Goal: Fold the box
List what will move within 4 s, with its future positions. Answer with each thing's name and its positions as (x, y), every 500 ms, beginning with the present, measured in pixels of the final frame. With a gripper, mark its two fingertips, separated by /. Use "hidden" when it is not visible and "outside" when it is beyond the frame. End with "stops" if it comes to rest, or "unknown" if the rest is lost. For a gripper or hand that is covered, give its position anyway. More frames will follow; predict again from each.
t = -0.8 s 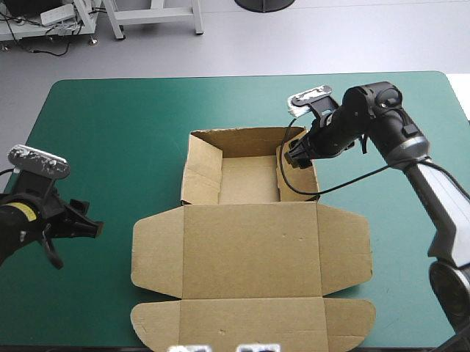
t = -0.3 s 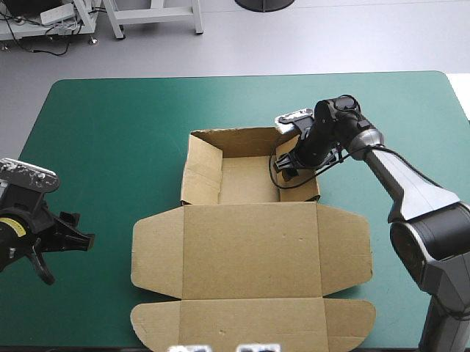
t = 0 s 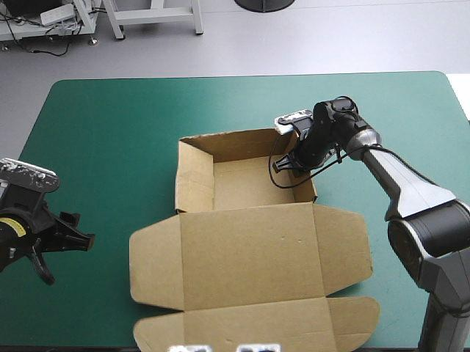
open cardboard box: (252, 242) (324, 217) (373, 208) (386, 209) stops
left gripper: (79, 215)/(93, 236) (79, 215)/(93, 236) (79, 214)/(94, 235) (79, 213)/(94, 235) (79, 213)/(94, 234) (83, 208)/(97, 231) (93, 203)/(104, 228) (102, 204)/(111, 232) (108, 216)/(117, 246)
right gripper: (297, 175)/(304, 172) (362, 139)/(369, 137) (415, 136)/(423, 134) (428, 143)/(445, 140) (425, 117)/(448, 115) (413, 114)/(430, 113) (384, 180)/(394, 200) (362, 227)/(369, 262) (361, 227)/(367, 264)

